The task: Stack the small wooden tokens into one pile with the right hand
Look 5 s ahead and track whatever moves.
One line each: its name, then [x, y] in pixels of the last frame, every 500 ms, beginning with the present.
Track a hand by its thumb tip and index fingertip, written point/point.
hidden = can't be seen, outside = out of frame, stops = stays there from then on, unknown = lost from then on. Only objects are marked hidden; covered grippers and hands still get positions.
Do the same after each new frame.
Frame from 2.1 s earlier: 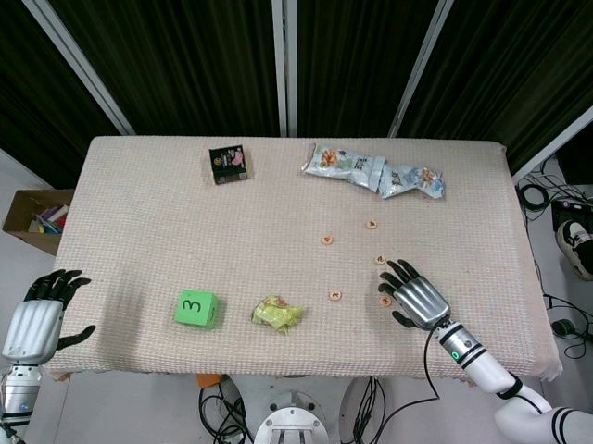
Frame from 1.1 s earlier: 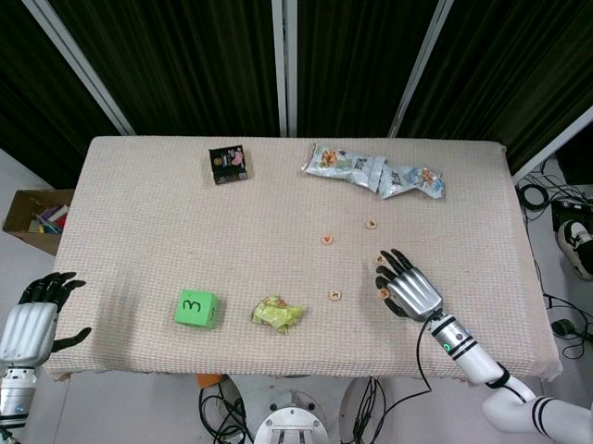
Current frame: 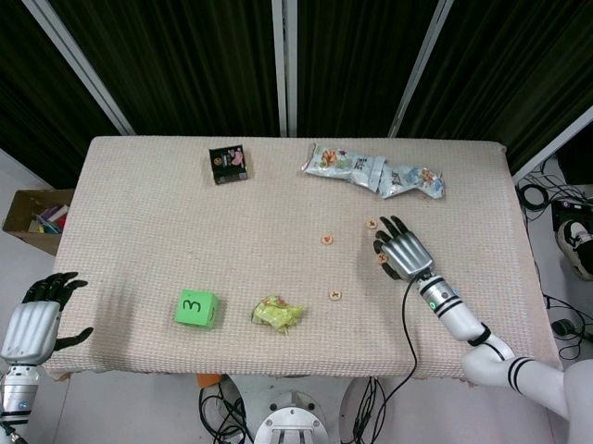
round wooden token with dark mark: [335, 295] [335, 295] [335, 295] [335, 295] [335, 295] [335, 295] [335, 295] [335, 295] [347, 283] [374, 258] [384, 256]
right robot hand: [383, 265]/[377, 252] [383, 265]/[377, 252] [383, 264]/[377, 251] [385, 264]/[377, 249] [389, 266]/[380, 250] [383, 270]/[372, 254] [360, 285]/[347, 270] [339, 301]/[325, 289] [350, 288]/[339, 276] [376, 263]/[368, 251] [387, 262]/[379, 250]

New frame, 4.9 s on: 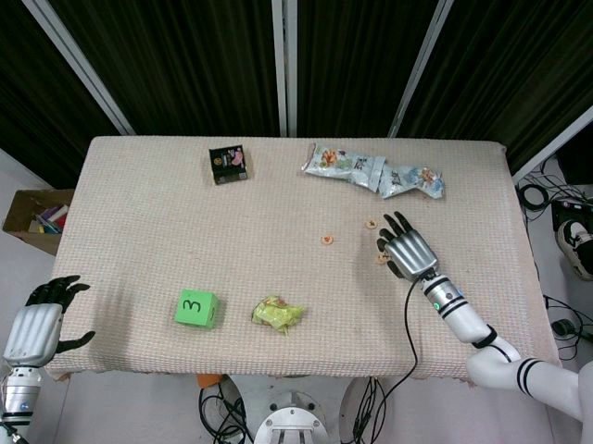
round wooden token with red mark: [327, 240] [327, 240] [327, 240] [327, 240] [327, 240] [327, 240] [327, 240] [330, 238] [355, 245] [385, 258] [383, 258]
right robot hand: [388, 262]/[380, 250] [385, 263]/[376, 251] [384, 263]/[376, 250] [384, 264]/[374, 250] [385, 266]/[372, 244] [350, 248]/[336, 226] [332, 246]/[320, 229] [332, 245]/[323, 231] [356, 251]/[348, 237] [388, 264]/[379, 251] [385, 263]/[377, 250]

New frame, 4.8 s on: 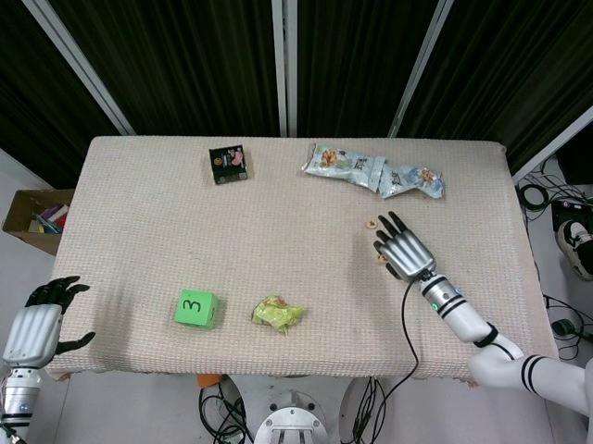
round wooden token with dark mark: [372, 224] [372, 224] [372, 224] [372, 224] [372, 224] [372, 224] [372, 224] [374, 222] [386, 239] [390, 256] [384, 257]
right robot hand: [386, 264]/[378, 251] [384, 263]/[374, 250] [384, 263]/[375, 249] [387, 261]/[377, 246] [398, 242]/[387, 221] [387, 230]/[377, 210] [375, 229]/[366, 213] [375, 228]/[368, 213] [386, 246]/[379, 232] [392, 262]/[383, 248] [387, 263]/[378, 250]

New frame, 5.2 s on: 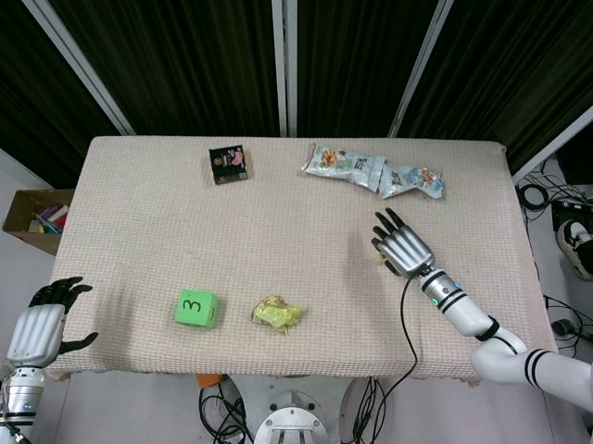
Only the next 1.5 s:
right robot hand: [385, 262]/[376, 249] [385, 262]/[375, 248] [396, 260]/[385, 241] [431, 254]/[419, 219]

